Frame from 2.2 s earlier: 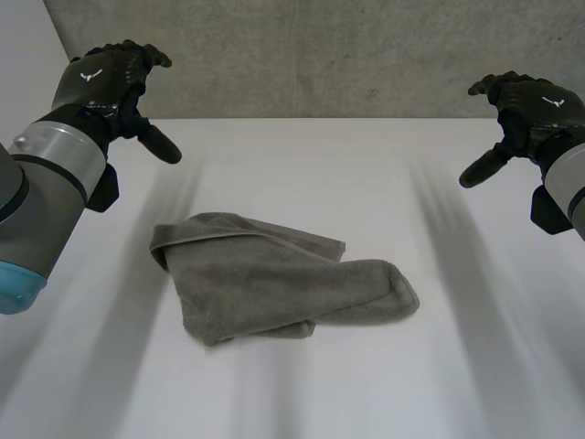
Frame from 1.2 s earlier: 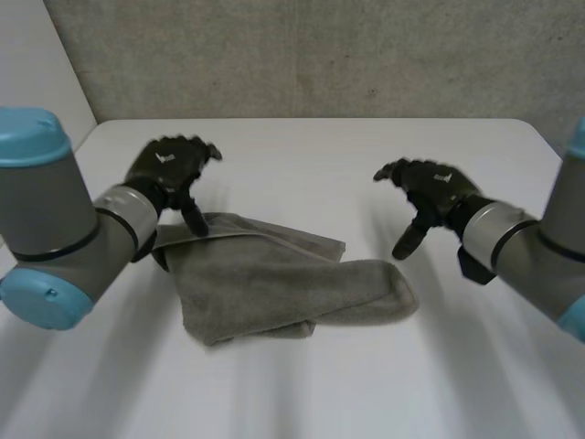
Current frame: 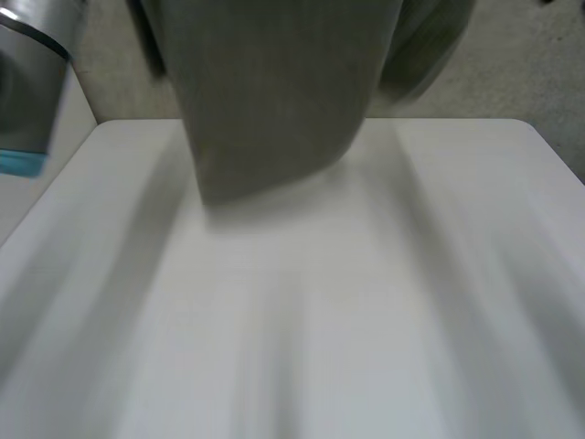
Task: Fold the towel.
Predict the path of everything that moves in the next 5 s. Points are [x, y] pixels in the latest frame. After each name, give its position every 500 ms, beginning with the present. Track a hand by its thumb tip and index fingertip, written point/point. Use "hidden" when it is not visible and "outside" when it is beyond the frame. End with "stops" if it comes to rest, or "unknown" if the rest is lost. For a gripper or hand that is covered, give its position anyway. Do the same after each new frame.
grey towel: [291, 73] [300, 207] [297, 217] [306, 215] [300, 218] [298, 224] [294, 215] [311, 192] [307, 263] [302, 251] [288, 85]
left robot hand: outside [197, 230]/[206, 212] [189, 254]/[201, 234] [168, 245]/[175, 224] [139, 218]/[144, 198] [133, 214]/[131, 194] [125, 203]/[125, 186] [96, 137]/[101, 117] [135, 225]/[144, 210] [139, 191]/[146, 177] outside
right robot hand: outside [391, 240]/[378, 220] [411, 256]/[400, 238] [447, 236]/[438, 218] [431, 275]/[423, 245] [420, 294]/[412, 261] [431, 245]/[426, 219] [537, 108]/[524, 94] [482, 211]/[471, 198] [461, 185]/[450, 172] outside

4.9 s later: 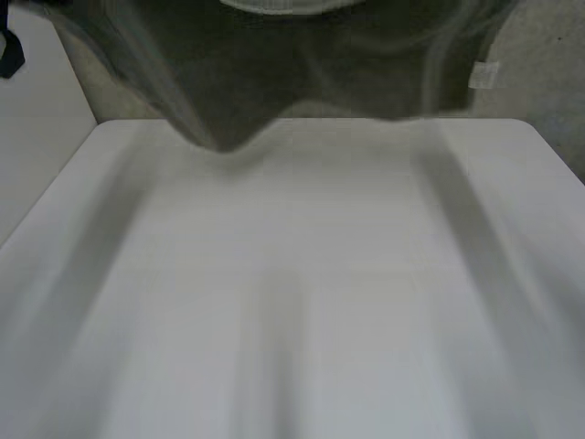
grey towel: [283, 50] [306, 224] [331, 241] [331, 245] [324, 241] [322, 244] [321, 246] [345, 251] [369, 256] [393, 261] [378, 262]
left robot hand: outside [127, 209]/[131, 195] [140, 217]/[144, 202] [156, 219]/[164, 203] [164, 220]/[176, 188] [162, 232]/[180, 173] [153, 239]/[169, 161] [154, 242]/[170, 164] [156, 245]/[172, 166] [158, 249]/[173, 169] [215, 254]/[236, 175]
right robot hand: outside [496, 195]/[487, 184] [519, 180]/[511, 170] [477, 200]/[467, 185] [469, 202]/[456, 183] [478, 223]/[458, 187] [491, 263]/[465, 194] [486, 229]/[465, 176] [482, 195]/[465, 157] [477, 161]/[464, 139] [463, 236]/[444, 196]

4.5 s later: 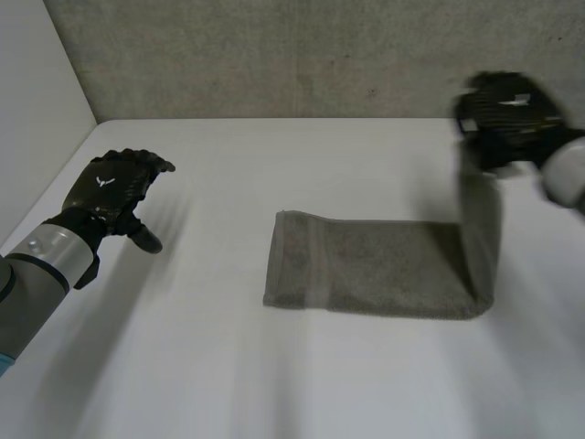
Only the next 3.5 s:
grey towel: [393, 261] [378, 262] [363, 264] [360, 264] [360, 264] [362, 265] [369, 266] [383, 270]
left robot hand: [158, 249]/[173, 169] [215, 254]/[236, 175] [271, 259]/[299, 182] [277, 294]/[306, 220] [275, 308]/[307, 234] [273, 305]/[307, 229] [274, 308]/[307, 232] [254, 282]/[281, 200]
right robot hand: [477, 161]/[464, 139] [463, 236]/[444, 196] [450, 311]/[423, 253] [456, 306]/[436, 271] [457, 315]/[438, 267] [442, 297]/[433, 278] [464, 305]/[458, 282] [489, 274]/[479, 255]

